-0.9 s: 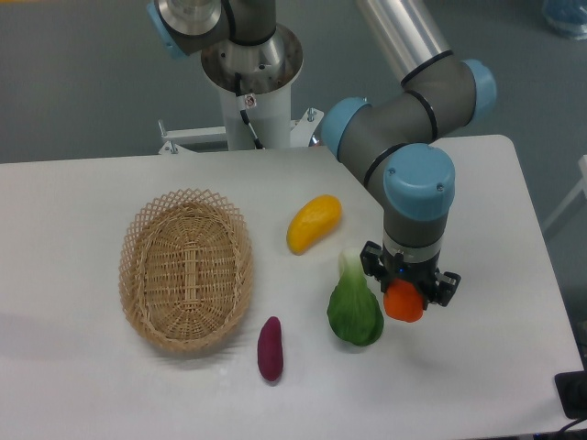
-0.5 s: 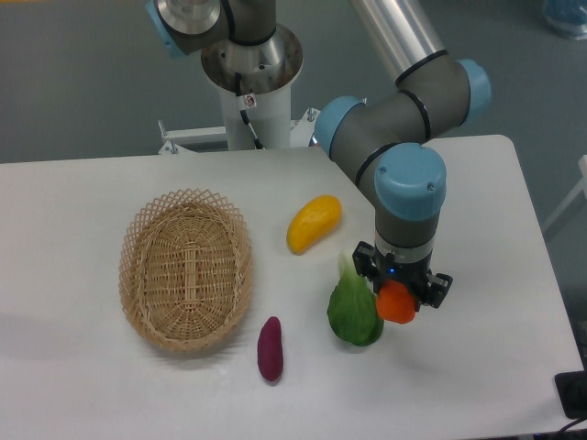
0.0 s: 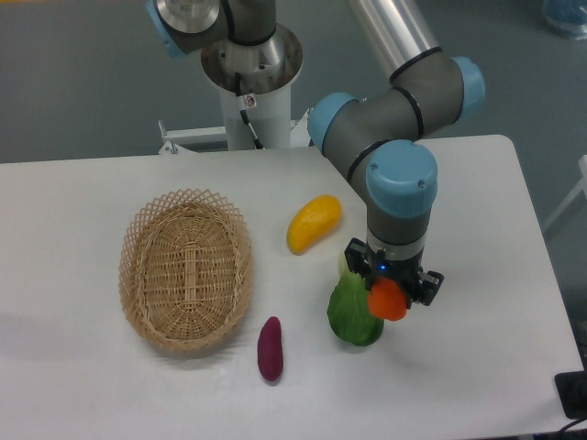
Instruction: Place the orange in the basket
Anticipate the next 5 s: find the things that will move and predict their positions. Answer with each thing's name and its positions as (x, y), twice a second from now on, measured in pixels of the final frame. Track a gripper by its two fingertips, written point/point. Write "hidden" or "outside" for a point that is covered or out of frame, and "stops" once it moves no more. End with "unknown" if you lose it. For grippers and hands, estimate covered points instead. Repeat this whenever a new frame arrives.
orange: (388, 299) (353, 297) (290, 297) (227, 298) (203, 304) (210, 310) stops
gripper: (406, 302)/(377, 289) (374, 300)/(346, 285) (317, 300)/(291, 284) (240, 301)/(217, 283) (213, 305)/(190, 284) (214, 308)/(178, 278) (280, 302)/(235, 283) (371, 295)/(319, 283) (442, 285)/(388, 267) (472, 277)/(419, 258) (478, 271)/(425, 253)

